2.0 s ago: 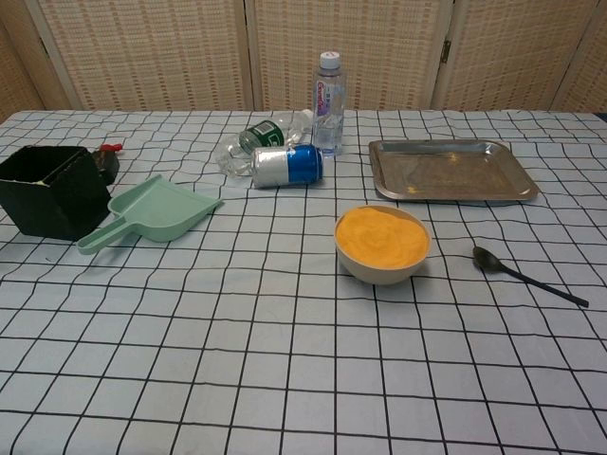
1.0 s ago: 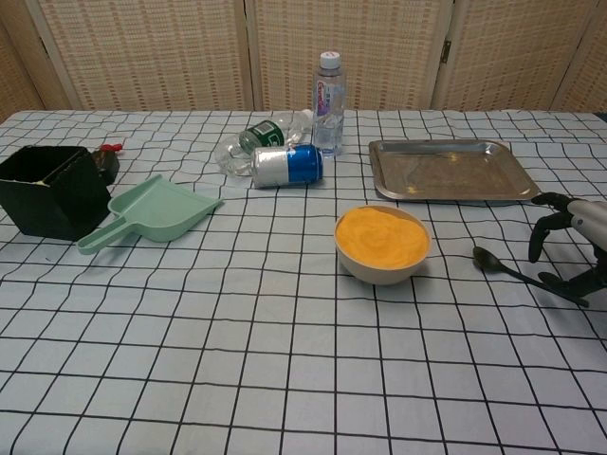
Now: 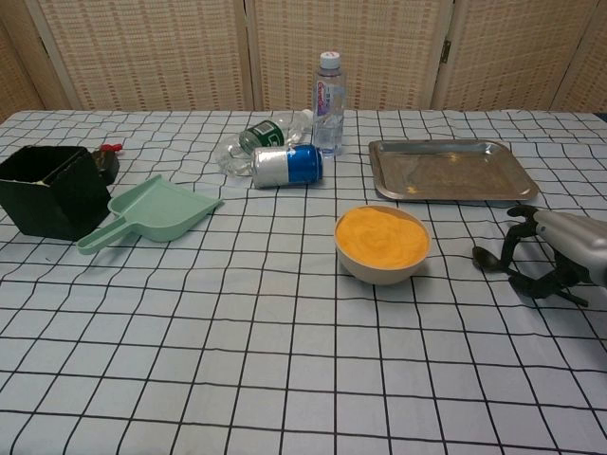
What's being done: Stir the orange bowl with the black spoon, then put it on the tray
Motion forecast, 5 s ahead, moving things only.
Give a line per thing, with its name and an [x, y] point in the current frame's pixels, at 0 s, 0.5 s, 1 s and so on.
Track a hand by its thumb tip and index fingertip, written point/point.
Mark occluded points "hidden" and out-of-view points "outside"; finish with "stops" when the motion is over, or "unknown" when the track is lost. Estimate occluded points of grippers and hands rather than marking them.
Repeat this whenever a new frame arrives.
black spoon: [524, 276] [520, 278] [520, 280] [520, 273] [499, 241] [451, 210] [414, 217] [400, 224] stops
robot hand: [510, 279]/[503, 268] [505, 276]/[502, 271] [505, 279]/[503, 274] [505, 272]/[504, 268] [488, 241]/[486, 237] [443, 212]/[440, 208] [410, 214]/[402, 207] [411, 209]/[398, 200] [429, 199]/[417, 195] [430, 189]/[416, 183] [429, 187]/[414, 179]

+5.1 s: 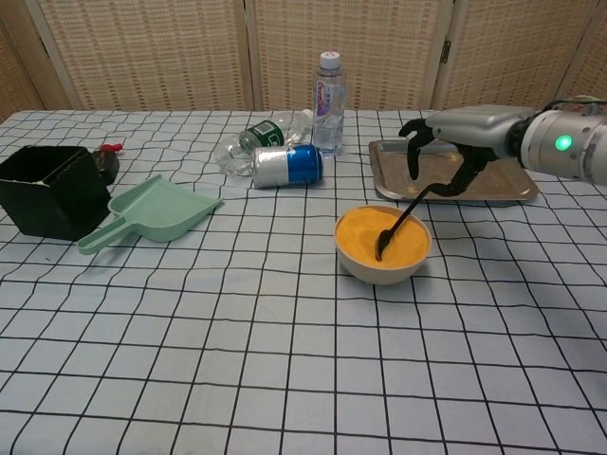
black spoon: [398, 226] [398, 226] [399, 226] [397, 226] [388, 211] [405, 199] [413, 193] [403, 206] [407, 210] [405, 204] [392, 206]
robot hand: [430, 187]/[414, 178] [435, 191]/[423, 185] [434, 195]/[427, 192] [432, 199]/[430, 197] [433, 196]/[431, 193] [447, 178]/[445, 175] [453, 168]/[451, 164] [444, 182]/[441, 178] [449, 187]/[446, 183] [446, 181]/[444, 177] [431, 184]/[429, 180]

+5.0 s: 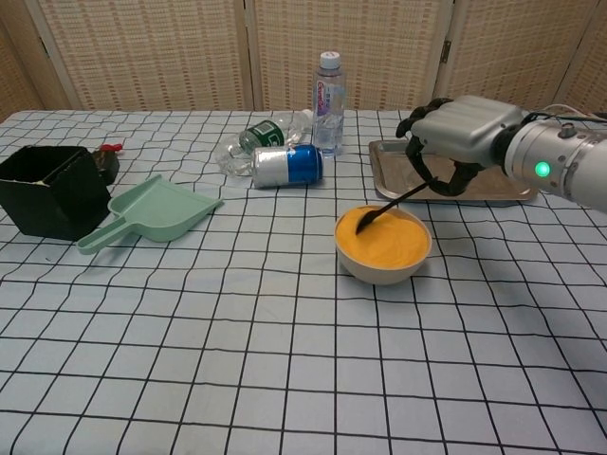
black spoon: [392, 206] [399, 215] [412, 205] [430, 219] [417, 224] [408, 219] [408, 205] [420, 222] [415, 228] [407, 220] [403, 203]
robot hand: [431, 184]/[429, 180] [442, 196]/[439, 191] [454, 182]/[451, 178] [473, 194]/[470, 190] [456, 198]/[453, 194] [447, 195]/[443, 191] [450, 185]/[446, 180] [461, 201]/[458, 196] [455, 206]/[452, 202] [446, 197]/[442, 192] [447, 186]/[444, 181]

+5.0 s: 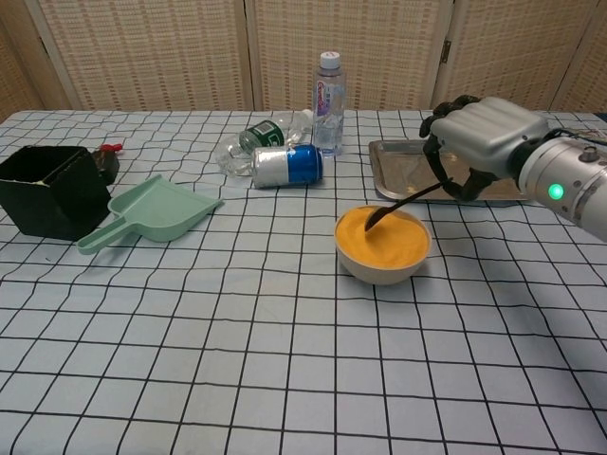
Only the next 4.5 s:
black spoon: [403, 203] [402, 198] [401, 215] [414, 222] [407, 196] [412, 193] [438, 158] [439, 163] [428, 181] [426, 185]
robot hand: [447, 186]/[444, 181] [444, 182]/[441, 177] [444, 201]/[441, 196] [458, 205]/[455, 200] [451, 178]/[449, 173] [457, 180]/[454, 175] [482, 152]/[480, 147] [482, 161]/[481, 156] [481, 150]/[466, 121] [476, 148]/[457, 96]

